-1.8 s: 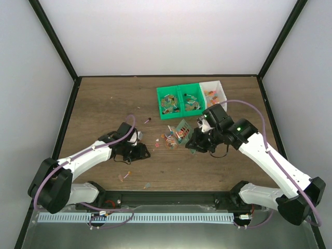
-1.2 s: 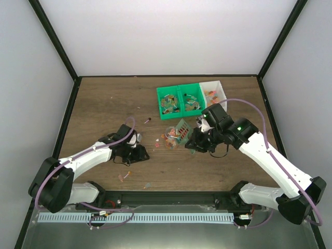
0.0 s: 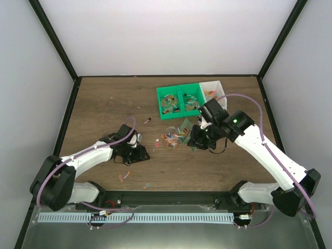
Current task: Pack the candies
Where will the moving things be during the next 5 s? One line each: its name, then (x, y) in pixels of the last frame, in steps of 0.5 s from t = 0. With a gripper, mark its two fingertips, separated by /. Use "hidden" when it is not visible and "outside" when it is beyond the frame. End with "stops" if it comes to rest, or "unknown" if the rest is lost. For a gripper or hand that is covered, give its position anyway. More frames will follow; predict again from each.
translucent green slotted scoop: (188, 133) (186, 132) (184, 131) (195, 114) (196, 103) (195, 104) (194, 106) (196, 107) stops
robot's left gripper: (142, 160)/(150, 158) (142, 160)/(150, 158) (142, 160)/(149, 158) (141, 127)/(153, 125) (152, 104)/(164, 102) (152, 106)/(163, 104) (153, 109)/(161, 107) (155, 107)/(161, 106) (156, 108)/(162, 106) stops
robot's right gripper: (188, 144)/(190, 145) (187, 144)/(189, 145) (186, 143)/(187, 143) (194, 126)/(195, 127) (194, 106)/(195, 108) (194, 105)/(194, 106) (192, 108)/(193, 109) (195, 107)/(196, 109) (196, 110)/(197, 111) (194, 102)/(194, 103) (197, 109)/(197, 110)

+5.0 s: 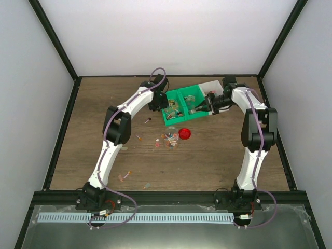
translucent green slotted scoop: (195, 109) (193, 104) (192, 104) (191, 104) (190, 103) (190, 103) (190, 104) (190, 105) (190, 106) (190, 106) (192, 103)
robot's right gripper: (196, 109)/(197, 110) (193, 104)/(193, 105) (192, 106)/(193, 108) (196, 113)/(196, 115) (191, 105)/(191, 107) (190, 106)/(190, 107) (191, 110)/(191, 111) (192, 112)/(192, 113) (193, 117)/(193, 118) (193, 116)/(194, 117) (197, 116)/(198, 117)

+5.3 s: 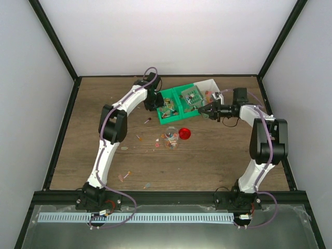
translucent green slotted scoop: (194, 99) (186, 111) (184, 126) (187, 134) (187, 135) (186, 135) (184, 135) (183, 134) (185, 134) (190, 123) (190, 114)
robot's left gripper: (156, 109)/(161, 106) (149, 101)/(158, 98) (142, 114)/(151, 112) (141, 113)/(151, 111) (140, 114)/(150, 112) (140, 114)/(149, 113) (140, 115)/(150, 113) (141, 115)/(151, 113) (141, 115)/(151, 114) (141, 112)/(152, 110) (147, 91)/(163, 93)
robot's right gripper: (199, 110)/(199, 111) (192, 124)/(193, 125) (190, 140)/(191, 141) (192, 148)/(193, 149) (189, 149)/(191, 149) (189, 146)/(191, 146) (186, 145)/(188, 146) (184, 144)/(185, 145) (186, 143)/(188, 144) (192, 131)/(193, 133) (191, 123)/(192, 125)

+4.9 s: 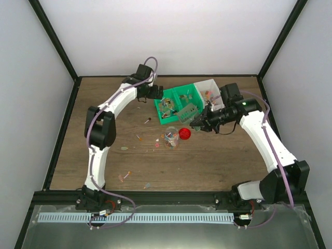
translucent green slotted scoop: (189, 115) (195, 109) (194, 109) (194, 109) (195, 109) (195, 112) (196, 114) (196, 117) (196, 116) (196, 114) (192, 113)
green and white candy bins: (188, 101) (188, 101) (188, 101) (187, 106) (185, 113) (185, 117) (185, 118) (186, 120) (187, 113) (187, 106) (187, 106)
clear plastic jar: (172, 137) (172, 137) (172, 137) (172, 137) (175, 143) (177, 147) (180, 150) (182, 154) stops
red jar lid: (185, 134) (185, 134) (185, 134) (185, 134) (186, 137) (188, 140) (190, 142) (192, 144) stops
small orange candy: (162, 136) (162, 136) (162, 136) (162, 136) (160, 141) (160, 143) stops
robot's left gripper: (146, 93)/(162, 94) (153, 89)/(164, 94) (156, 91)/(162, 94) (156, 102)/(162, 105) (153, 114)/(159, 117) (157, 124)/(163, 126) (160, 110)/(167, 113) (159, 116)/(165, 120) (165, 114)/(167, 115) (168, 111)/(169, 111) (157, 102)/(172, 105)
robot's right gripper: (191, 124)/(192, 126) (198, 118)/(199, 119) (197, 116)/(198, 118) (198, 118)/(199, 120) (198, 118)/(199, 119) (200, 126)/(200, 127) (200, 127)/(201, 128) (200, 127)/(200, 128) (199, 127)/(200, 129) (199, 124)/(200, 125) (198, 125)/(198, 126)

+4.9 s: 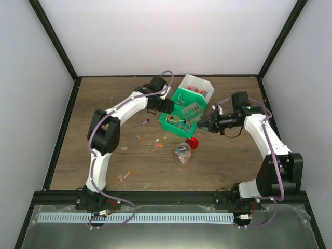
translucent green slotted scoop: (194, 114) (183, 110) (175, 108) (174, 105) (175, 99) (175, 94) (177, 96) (192, 117) (193, 121) (192, 124) (190, 124)
robot's left gripper: (159, 106)/(172, 109) (157, 99)/(165, 98) (168, 102)/(169, 101) (168, 103)/(168, 103) (167, 94)/(167, 94) (166, 90)/(166, 89) (163, 92)/(165, 87) (147, 96)/(159, 92) (150, 108)/(163, 108) (153, 110)/(166, 110) (156, 113)/(168, 113)
robot's right gripper: (198, 125)/(199, 126) (189, 127)/(190, 128) (182, 121)/(182, 122) (181, 118)/(183, 120) (184, 104)/(186, 109) (187, 99)/(188, 101) (188, 101)/(189, 102) (200, 118)/(201, 120) (195, 116)/(197, 118) (196, 119)/(198, 120) (195, 122)/(196, 123)

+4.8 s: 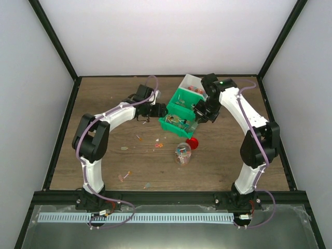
translucent green slotted scoop: (192, 125) (187, 123) (190, 124) (184, 124) (178, 124) (173, 123) (170, 124) (168, 127) (167, 131) (169, 130) (173, 128)
green and white candy bins: (187, 106) (187, 106) (187, 106) (185, 106) (184, 105) (182, 106) (180, 109) (178, 114) (176, 117) stops
robot's left gripper: (155, 112)/(168, 112) (163, 117)/(174, 118) (163, 116)/(175, 117) (163, 113)/(177, 114) (162, 112)/(175, 111) (159, 110)/(172, 107) (159, 111)/(171, 106) (161, 109)/(171, 103) (160, 106)/(170, 100) (159, 105)/(169, 99) (156, 100)/(166, 93)
robot's right gripper: (196, 121)/(198, 122) (188, 122)/(189, 123) (190, 120)/(192, 121) (188, 125)/(189, 126) (179, 123)/(180, 123) (175, 125)/(176, 126) (176, 127)/(176, 128) (175, 128)/(176, 129) (176, 135)/(177, 136) (180, 134)/(180, 135) (184, 132)/(184, 133)

